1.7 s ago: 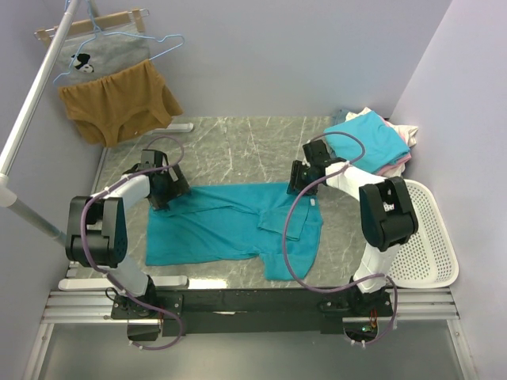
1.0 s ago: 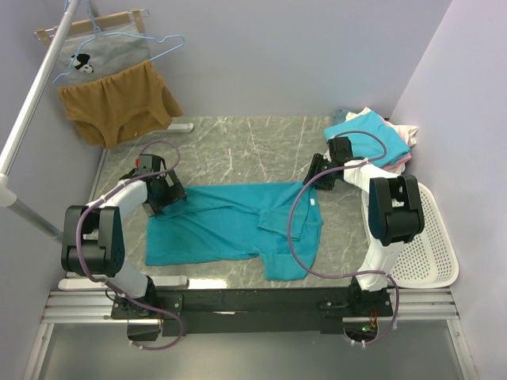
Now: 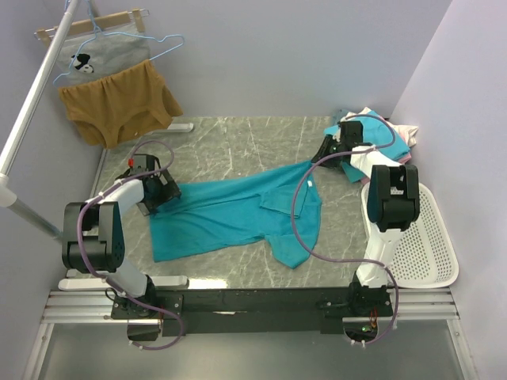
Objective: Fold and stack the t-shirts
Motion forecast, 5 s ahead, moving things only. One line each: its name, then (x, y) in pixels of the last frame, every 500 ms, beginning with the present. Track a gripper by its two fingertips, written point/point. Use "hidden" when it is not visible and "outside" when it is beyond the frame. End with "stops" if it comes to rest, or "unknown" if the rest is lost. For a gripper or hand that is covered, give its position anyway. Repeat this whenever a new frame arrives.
teal t-shirt: (242, 214) (241, 214) (241, 209) (240, 200) stops
robot's left gripper: (156, 211)/(178, 197) (155, 189)/(176, 174) (169, 191)/(188, 177) (172, 172)/(191, 159) (167, 175)/(188, 162) (158, 225)/(179, 208) (156, 240)/(175, 220) (165, 235)/(173, 225) (173, 237)/(176, 233) (167, 247)/(178, 232) (166, 249)/(174, 238)
robot's right gripper: (312, 161)/(317, 164) (301, 160)/(312, 164) (285, 172)/(296, 176) (290, 163)/(301, 168) (302, 157)/(315, 161) (297, 226)/(310, 231) (295, 237)/(308, 243) (293, 239)/(306, 245) (287, 249)/(300, 255) (284, 252)/(297, 257) (282, 253)/(295, 258)

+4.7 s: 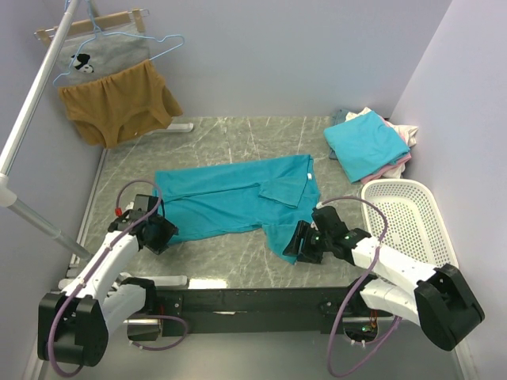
teal t-shirt: (241, 202) (240, 201) (239, 199) (238, 196) (237, 191) (237, 187) stops
robot's left gripper: (167, 246)/(176, 234) (167, 246)/(174, 237) (171, 239)/(171, 239) (167, 228)/(168, 228) (167, 217)/(168, 216) (162, 199)/(177, 191) (151, 194)/(174, 182) (159, 196)/(183, 185) (162, 203)/(185, 192) stops
robot's right gripper: (284, 253)/(297, 259) (282, 253)/(294, 258) (293, 252)/(293, 252) (296, 226)/(296, 226) (308, 203)/(308, 203) (298, 173)/(307, 176) (295, 163)/(309, 167) (292, 193)/(307, 196) (308, 197)/(325, 198) (309, 202)/(323, 203) (306, 207)/(319, 207)

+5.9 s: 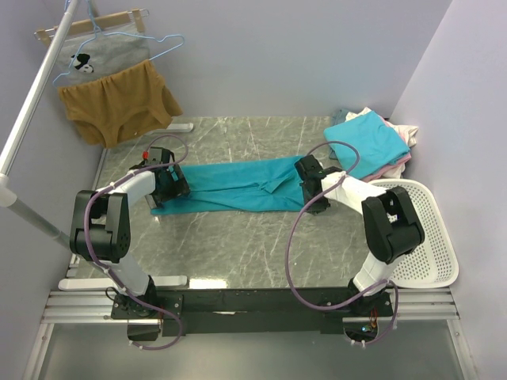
teal t-shirt: (237, 186) (237, 185) (237, 186) (237, 186) (237, 187) (237, 188) (236, 194) (237, 202) stops
robot's left gripper: (163, 206)/(186, 195) (160, 207)/(184, 196) (158, 211)/(182, 201) (157, 183)/(181, 171) (171, 183)/(193, 172) (176, 199)/(198, 189) (200, 232)/(224, 224) (211, 189)/(237, 184) (235, 138)/(258, 136) (250, 153)/(268, 151) (249, 162)/(267, 159)
robot's right gripper: (314, 212)/(317, 212) (320, 198)/(320, 198) (324, 203)/(333, 202) (305, 182)/(316, 182) (285, 184)/(295, 185) (280, 182)/(289, 183) (266, 162)/(276, 162) (277, 131)/(288, 132) (263, 196)/(275, 195) (228, 210)/(239, 207) (230, 228)/(242, 225)

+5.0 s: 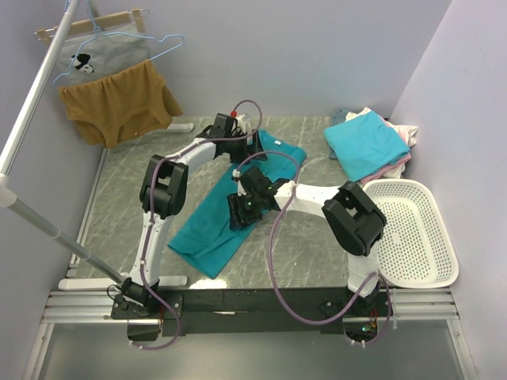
teal t-shirt: (237, 202) (246, 214) (251, 215) (251, 215) (251, 215) (251, 215) (251, 216) (250, 218) stops
robot's left gripper: (249, 163)/(266, 159) (235, 170)/(255, 165) (228, 166)/(249, 161) (234, 154)/(255, 150) (245, 164)/(267, 162) (245, 168)/(267, 167) (237, 179)/(259, 179) (229, 184)/(253, 185) (239, 165)/(262, 165) (250, 163)/(272, 162) (246, 178)/(267, 176)
robot's right gripper: (231, 228)/(243, 225) (253, 231)/(266, 227) (266, 217)/(280, 212) (272, 197)/(286, 194) (283, 194)/(297, 193) (282, 195)/(296, 193) (282, 196)/(296, 194) (282, 198)/(296, 196) stops

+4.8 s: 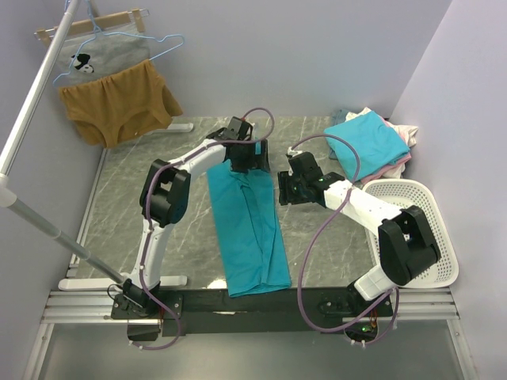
robot's left gripper: (248, 173)/(270, 171) (243, 179)/(265, 177) (240, 185)/(262, 184) (239, 180)/(262, 178) (224, 157)/(246, 152) (221, 166)/(243, 161) (213, 167)/(231, 161) (215, 166)/(232, 161) (219, 162)/(234, 157) (222, 163)/(236, 159) (227, 163)/(229, 162)
robot's right gripper: (281, 200)/(294, 199) (280, 202)/(293, 200) (279, 203)/(292, 202) (276, 202)/(289, 201) (267, 203)/(280, 202) (257, 212)/(268, 211) (253, 216)/(265, 215) (252, 218)/(264, 217) (252, 219)/(263, 218) stops

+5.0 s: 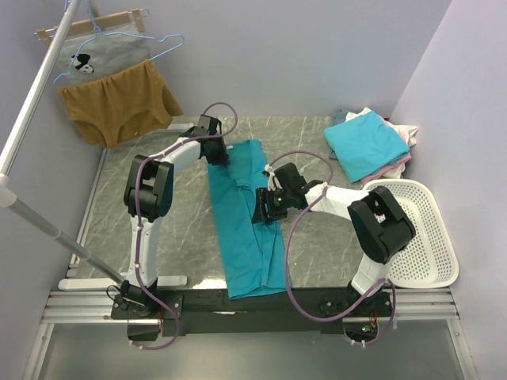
teal t-shirt: (246, 221) (246, 221) (246, 221) (247, 221) (247, 221) (247, 221) (246, 211) (246, 203) stops
robot's left gripper: (227, 163)/(230, 162) (228, 161)/(228, 161) (227, 158)/(227, 158) (210, 168)/(232, 161) (201, 170)/(224, 162) (200, 185)/(223, 178) (214, 159)/(235, 152) (229, 144)/(248, 137) (215, 160)/(235, 153) (236, 132)/(253, 126) (260, 154)/(276, 148)
robot's right gripper: (252, 222)/(263, 221) (252, 222)/(263, 222) (252, 222)/(263, 222) (252, 222)/(263, 221) (262, 211)/(275, 209) (274, 211)/(288, 210) (272, 206)/(285, 206) (274, 199)/(287, 200) stops

